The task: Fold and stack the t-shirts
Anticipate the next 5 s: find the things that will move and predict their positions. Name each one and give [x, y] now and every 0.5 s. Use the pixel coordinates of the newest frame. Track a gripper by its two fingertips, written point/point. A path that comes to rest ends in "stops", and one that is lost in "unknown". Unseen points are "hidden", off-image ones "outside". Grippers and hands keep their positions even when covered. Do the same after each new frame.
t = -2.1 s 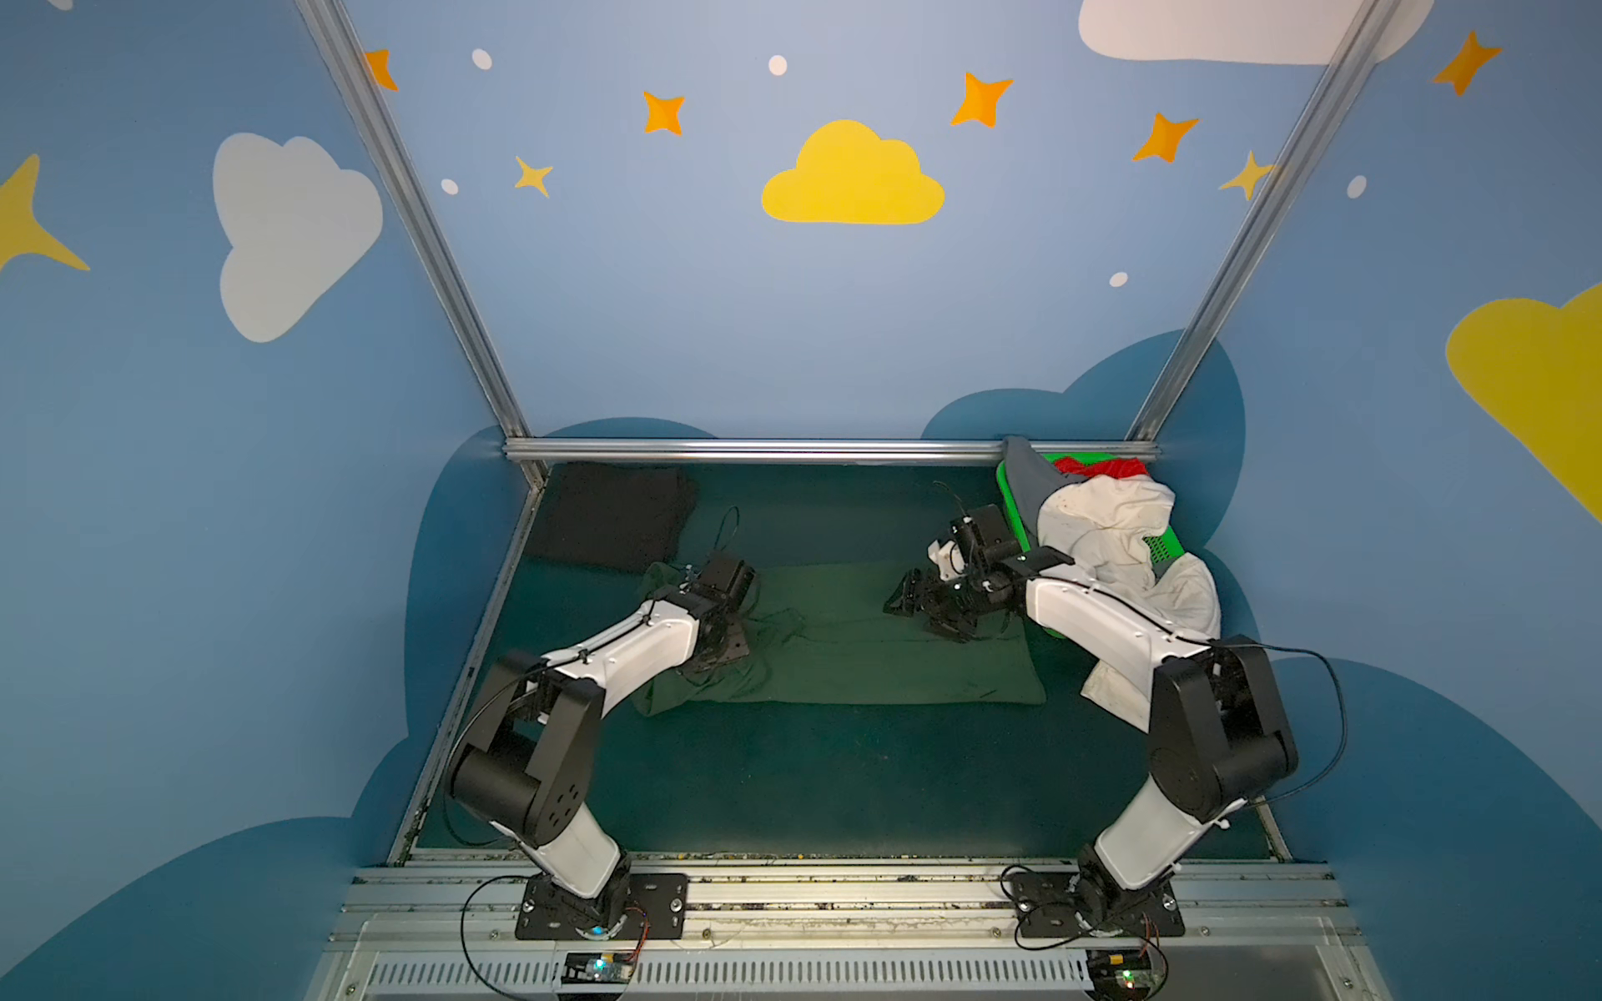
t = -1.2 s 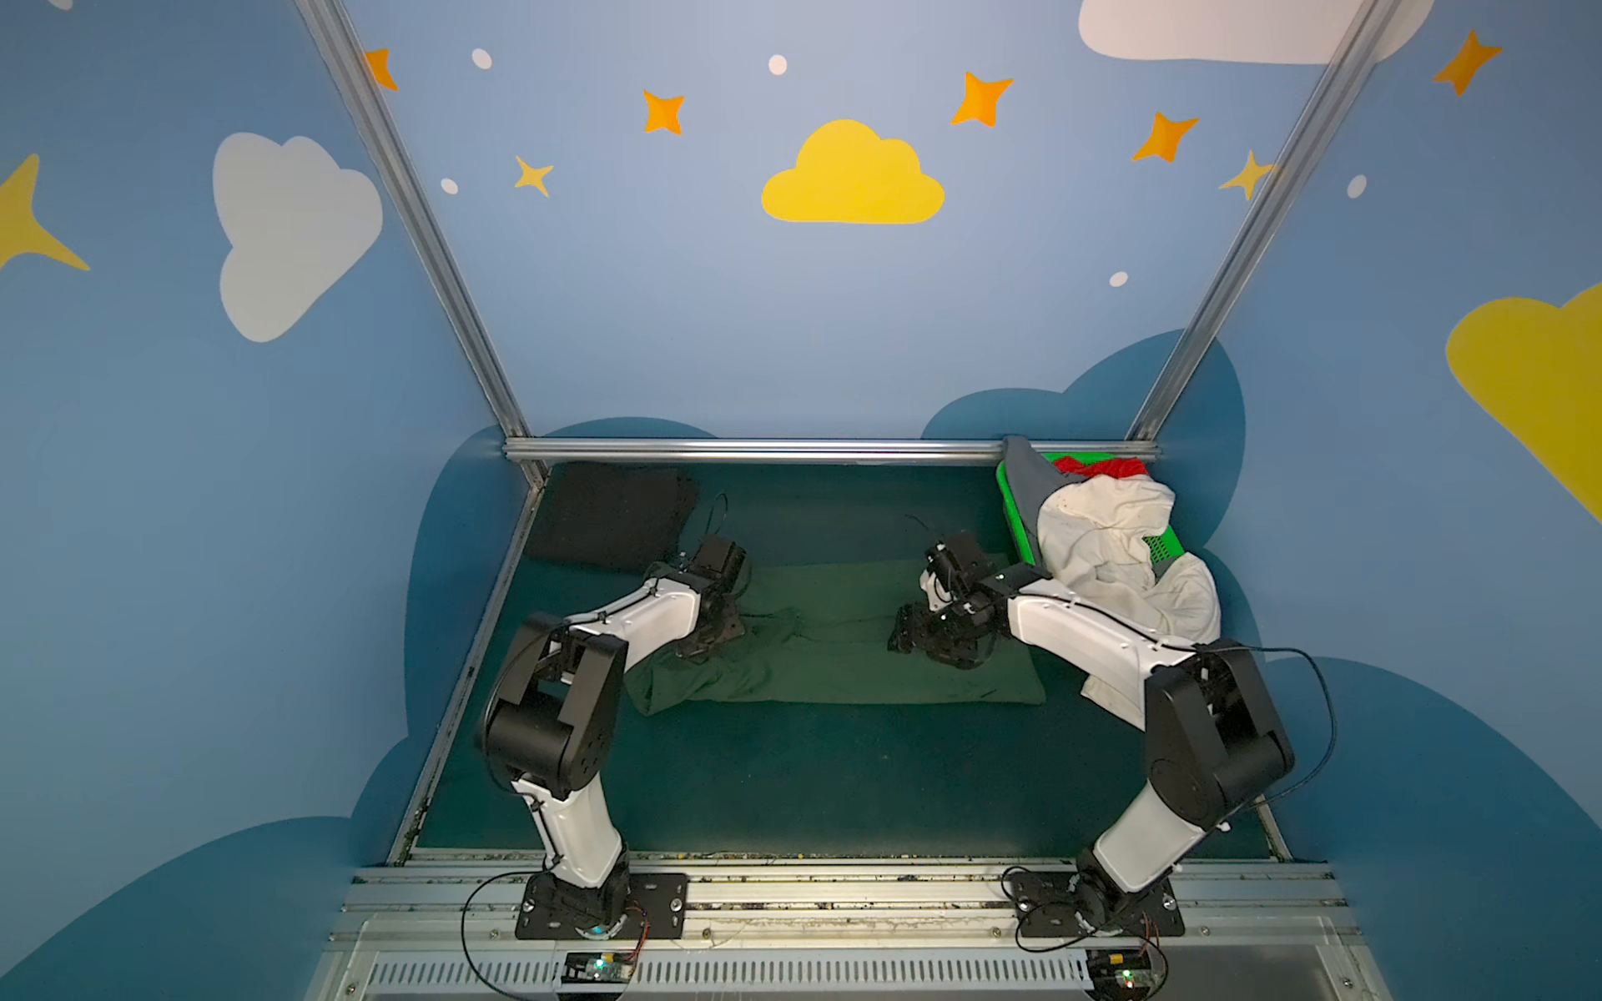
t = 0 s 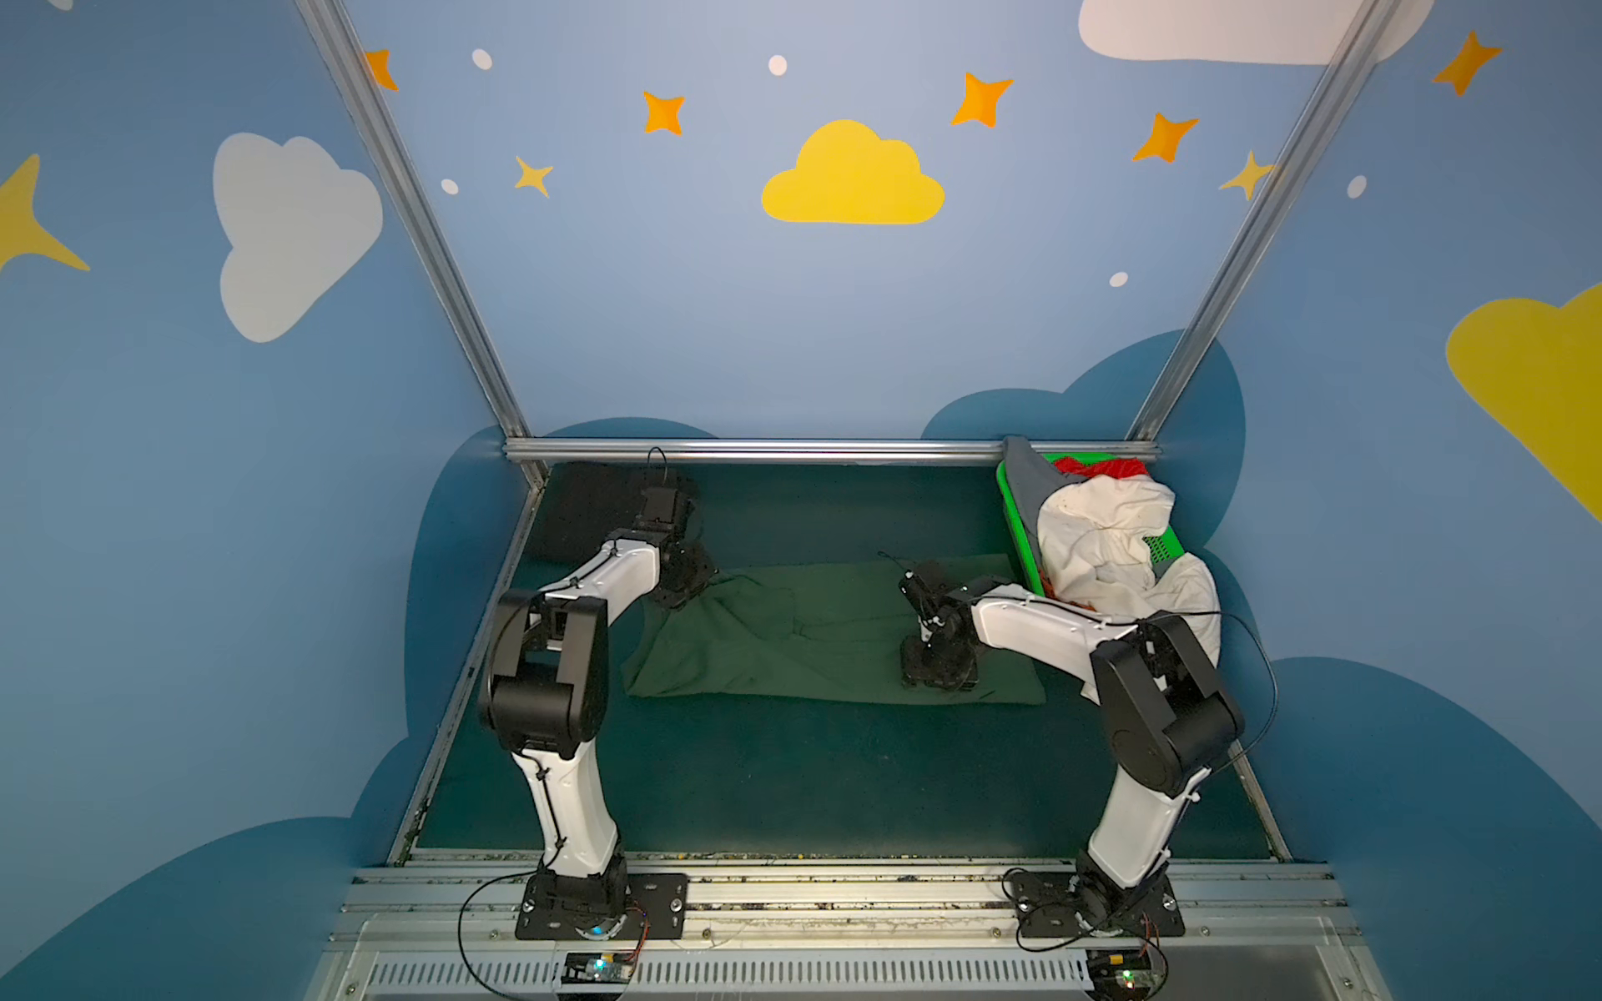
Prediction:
dark green t-shirt: [838, 633] [838, 633] [838, 633] [835, 634] [828, 635] [821, 638] [821, 638] [853, 638] [878, 640] [876, 647] [870, 651]
left gripper: [698, 586]/[681, 603] [685, 618]/[665, 638] [671, 651]/[650, 672] [657, 670]/[635, 694] [641, 668]/[621, 695] [626, 651]/[606, 681] [696, 644]/[670, 672] [739, 598]/[713, 620] [778, 536]/[757, 553] [783, 506]/[765, 523] [792, 502]/[776, 521]
right gripper: [906, 671]/[929, 686] [902, 671]/[925, 686] [898, 671]/[921, 686] [900, 670]/[922, 684] [909, 668]/[932, 681] [919, 666]/[941, 678] [900, 609]/[922, 622] [911, 617]/[934, 629] [916, 654]/[939, 668] [898, 707]/[922, 719] [924, 708]/[947, 720]

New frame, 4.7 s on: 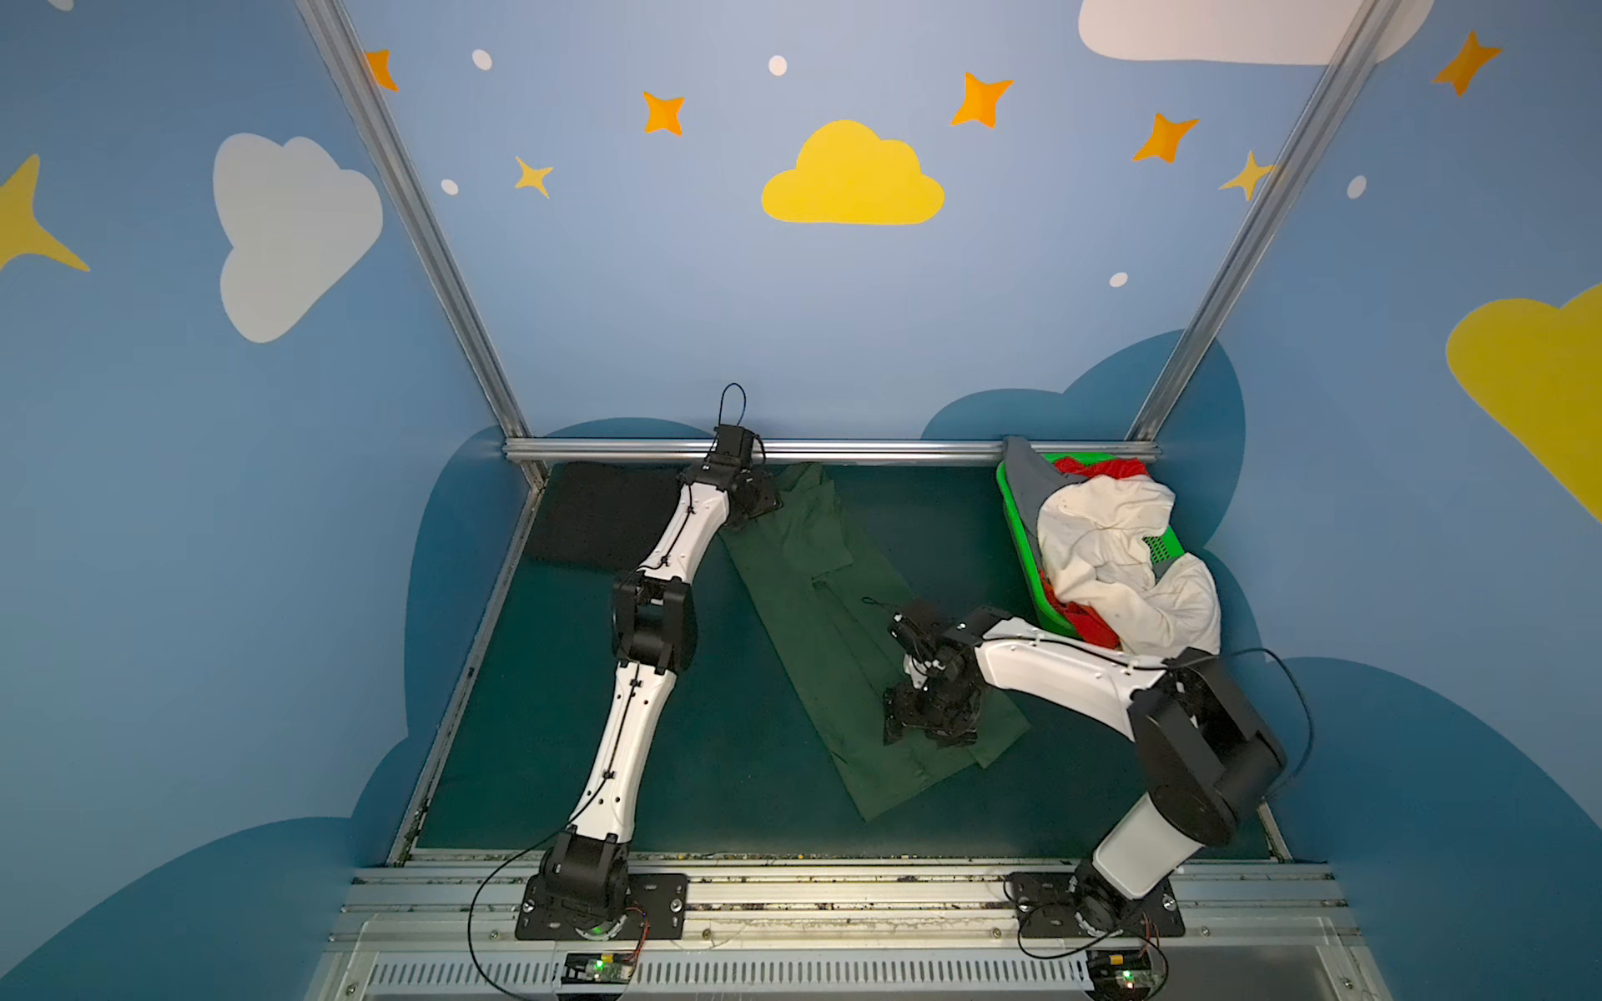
dark green t-shirt: [869, 651] [871, 651] [871, 651] [871, 653] [849, 659] [828, 661] stops
left gripper: [776, 503]/[758, 521] [804, 500]/[789, 521] [834, 465]/[834, 498] [781, 549]/[786, 579] [740, 605]/[750, 641] [730, 669]/[739, 705] [755, 744]/[756, 773] [783, 788]/[776, 813] [794, 797]/[786, 822] [829, 807]/[822, 830] [800, 790]/[792, 813]
right gripper: [886, 731]/[911, 741] [949, 693]/[971, 706] [986, 683]/[1006, 698] [990, 710]/[1008, 723] [957, 734]/[972, 746] [918, 759]/[931, 769] [907, 764]/[920, 774] [911, 768]/[924, 778] [911, 768]/[924, 778] [913, 762]/[926, 772] [910, 746]/[923, 756]

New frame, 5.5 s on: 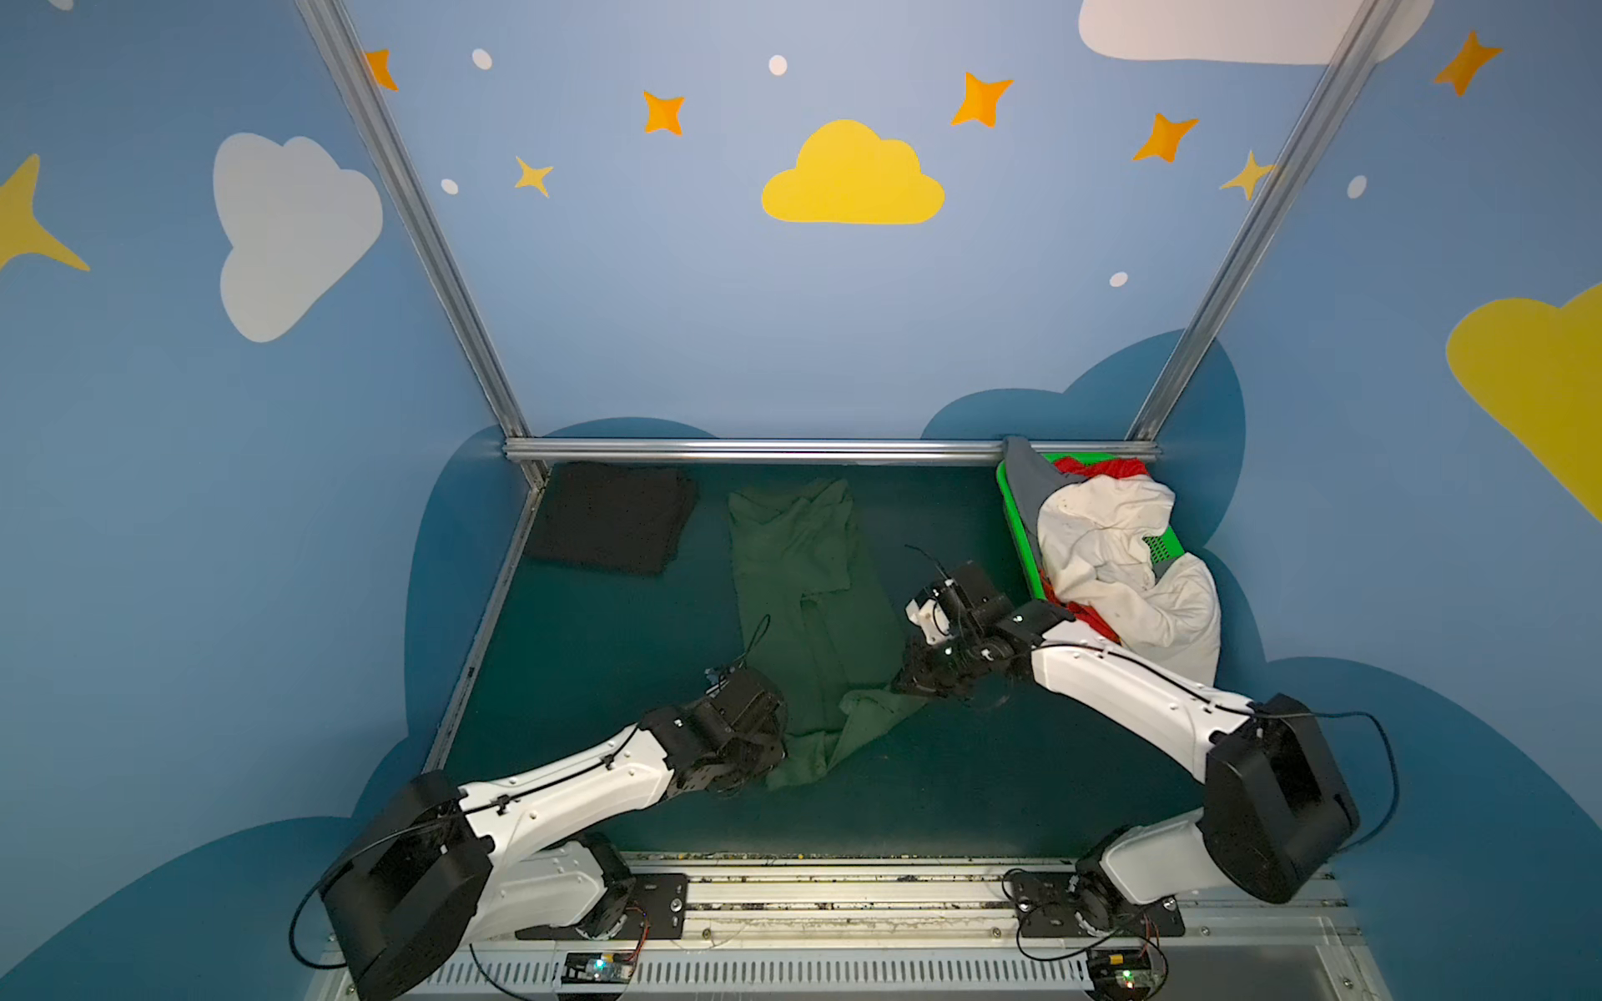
dark green t-shirt: [813, 638] [812, 616] [813, 605] [813, 601] [813, 597] stops
left gripper: [784, 751]/[771, 773] [766, 692]/[756, 716] [759, 651]/[749, 673] [755, 629]/[743, 649] [744, 599]/[732, 623] [778, 600]/[769, 623] [816, 635]/[807, 657] [818, 631]/[798, 649] [818, 617]/[794, 634] [805, 585]/[775, 600] [797, 567]/[764, 579]
right gripper: [894, 683]/[906, 693] [889, 635]/[901, 645] [881, 616]/[894, 626] [873, 596]/[886, 606] [864, 576]/[880, 590] [883, 594]/[901, 606] [895, 647]/[912, 659] [886, 653]/[901, 663] stops

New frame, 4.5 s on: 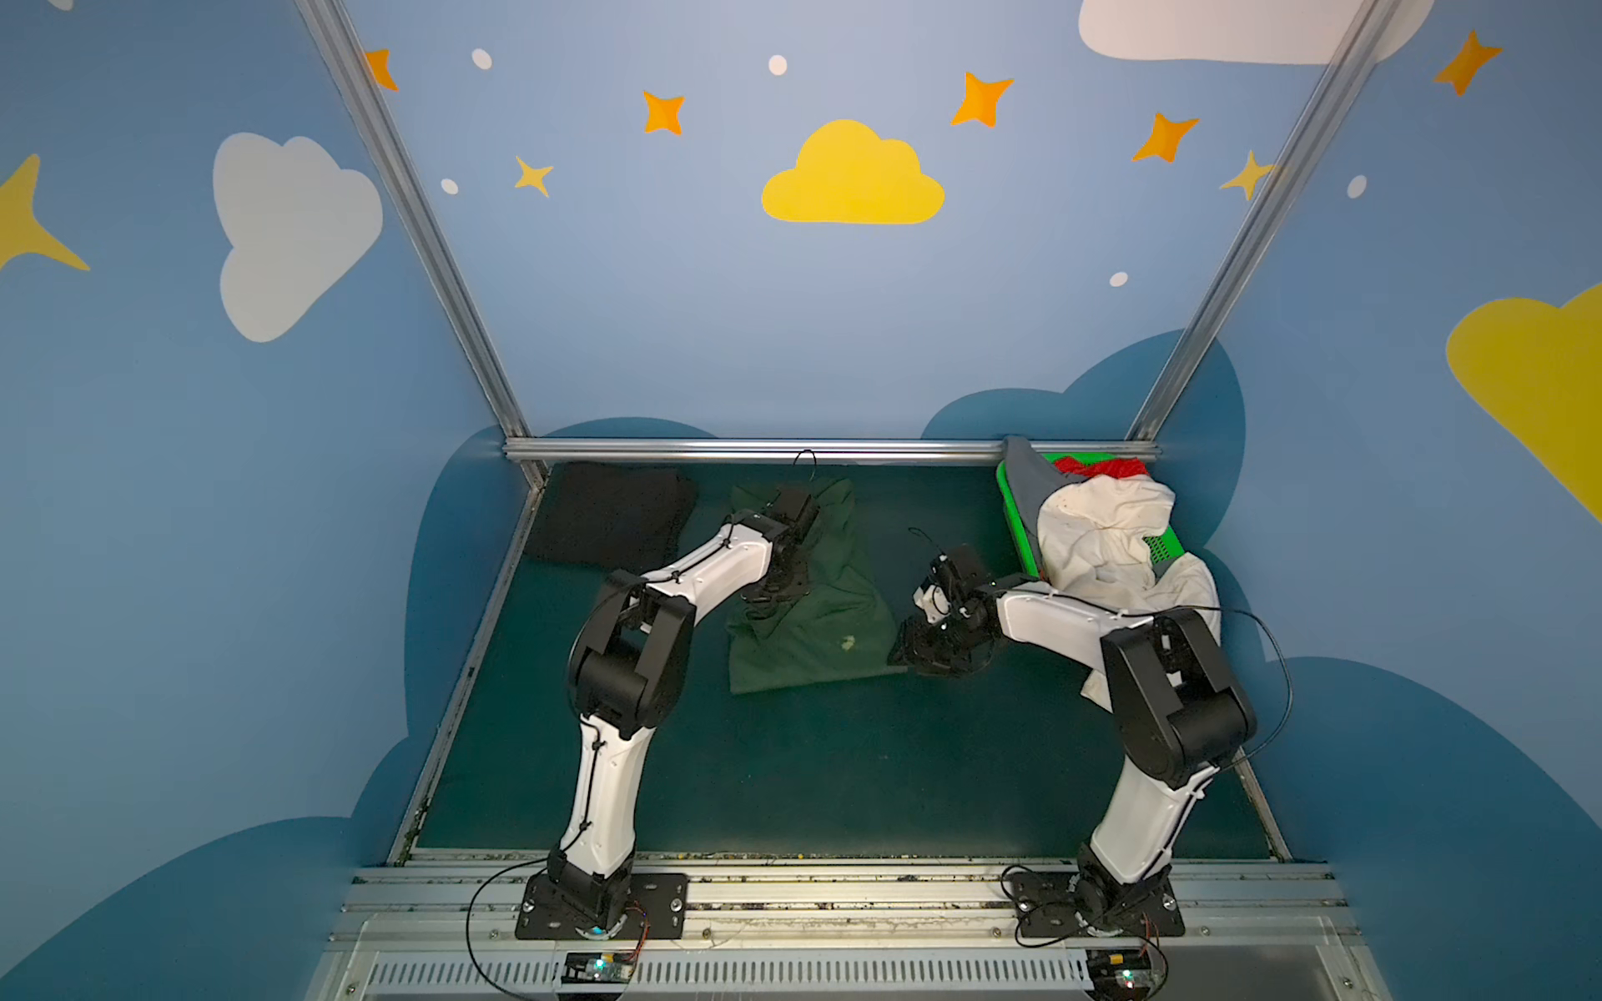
left gripper: [804, 583]/[773, 598] [796, 566]/[764, 578] [788, 607]/[780, 632] [822, 610]/[818, 635] [836, 596]/[826, 618] [837, 578]/[826, 598] [824, 562]/[818, 586] [778, 545]/[781, 575] [750, 632]/[758, 658] [747, 643]/[744, 663] [746, 645]/[736, 663]
right gripper: [889, 656]/[901, 666] [886, 656]/[901, 666] [886, 656]/[901, 666] [884, 658]/[899, 668] [887, 661]/[902, 670] [884, 668]/[901, 678] [873, 663]/[895, 677] [869, 589]/[888, 598] [857, 579]/[874, 586] stops

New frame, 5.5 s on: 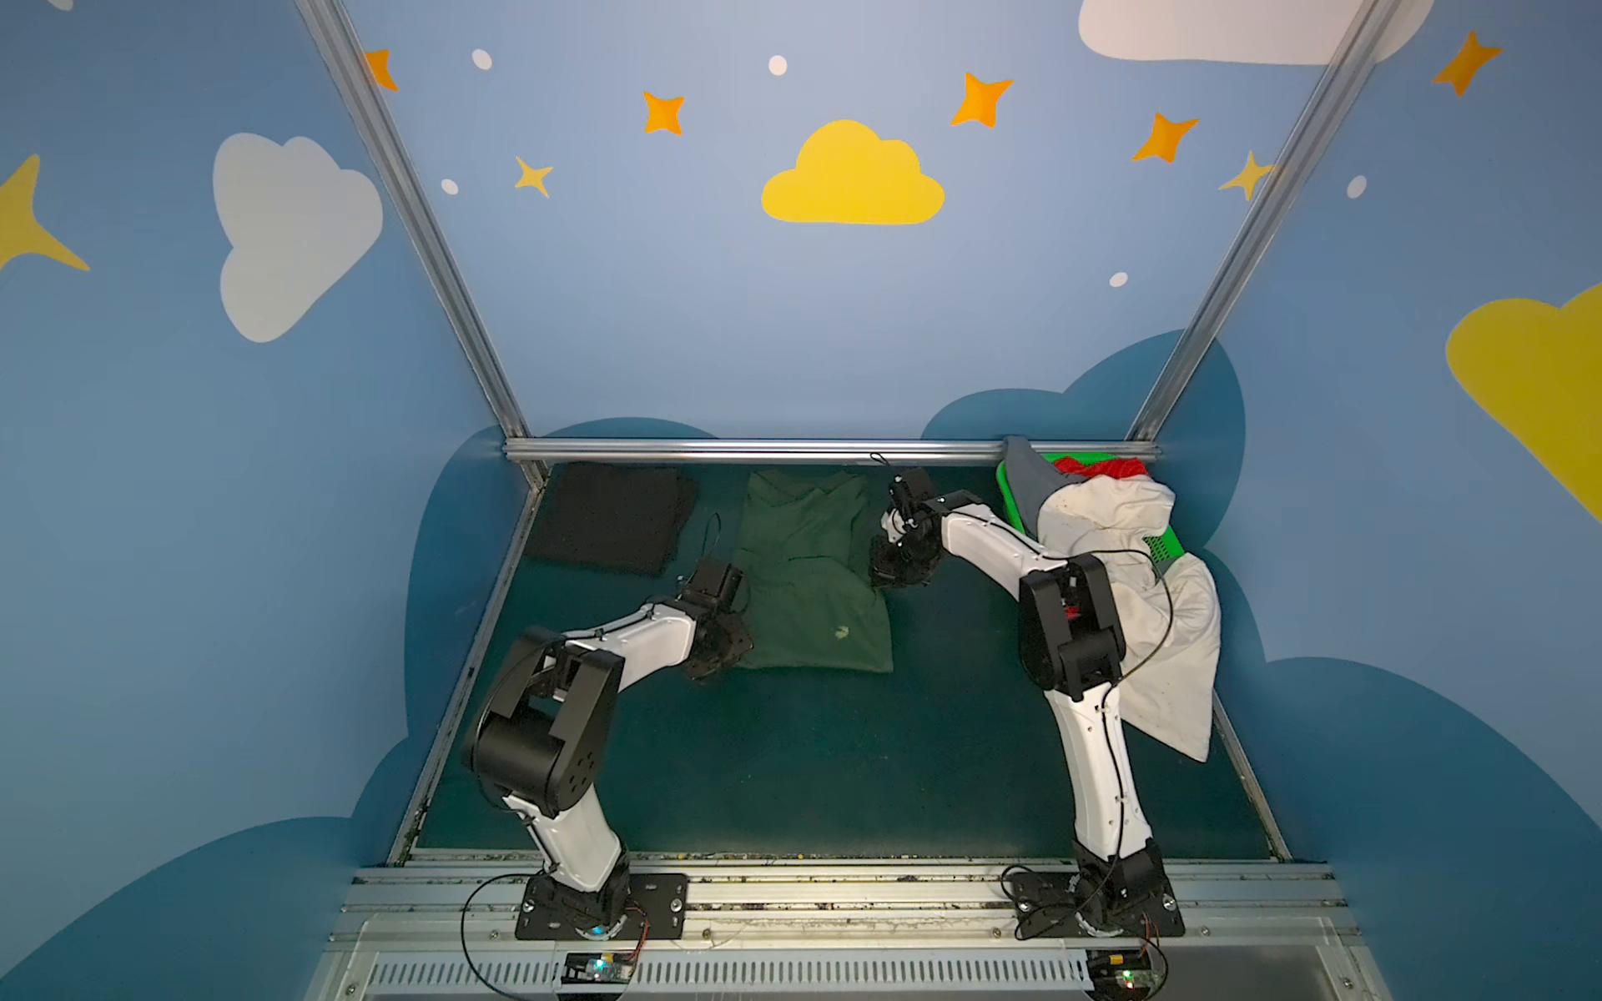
dark green t-shirt: [811, 576] [813, 573] [813, 573] [813, 574] [808, 588] [807, 590] [807, 591] [815, 599] [833, 631] [840, 660] [840, 661]
left gripper: [746, 643]/[736, 663] [748, 641]/[738, 661] [746, 641]/[736, 661] [746, 645]/[736, 665] [746, 666]/[736, 686] [746, 666]/[736, 686] [746, 665]/[736, 685] [747, 672]/[740, 689] [753, 714]/[746, 729] [755, 738]/[749, 757] [757, 721]/[753, 742]
right gripper: [874, 578]/[886, 586] [881, 568]/[894, 576] [869, 551]/[891, 563] [888, 622]/[906, 632] [881, 641]/[898, 651] [883, 652]/[897, 661] [885, 660]/[898, 668] [895, 663]/[907, 673] [914, 699]/[924, 709] [924, 719]/[934, 729] [926, 711]/[936, 721]

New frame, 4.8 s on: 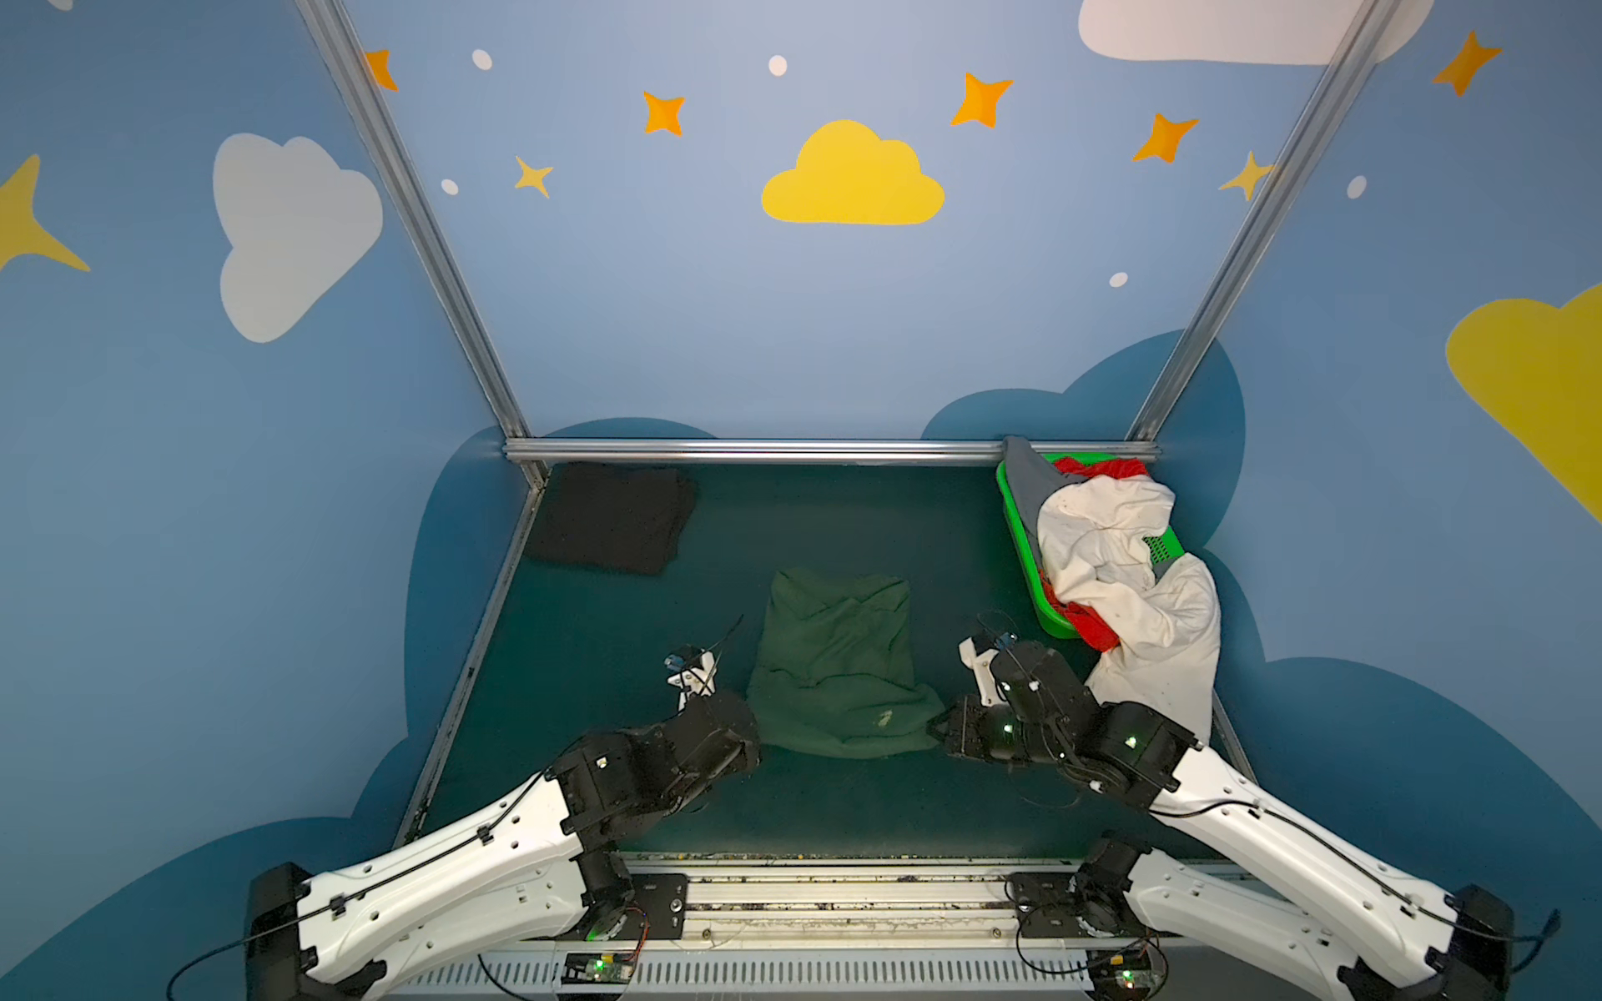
dark green t-shirt: [841, 666] [838, 653] [836, 646] [836, 644] [836, 641] [840, 635] stops
left gripper: [758, 738]/[753, 758] [755, 696]/[752, 718] [758, 658]/[756, 681] [771, 619]/[764, 637] [777, 587]/[768, 602] [774, 547]/[768, 574] [763, 575]/[762, 603] [760, 620]/[754, 646] [762, 650]/[751, 671] stops
right gripper: [929, 723]/[939, 733] [922, 692]/[932, 704] [914, 658]/[924, 671] [911, 627]/[924, 637] [909, 597]/[922, 607] [897, 573]/[915, 583] [887, 586]/[907, 595] [884, 582]/[904, 591] [887, 575]/[905, 585] stops

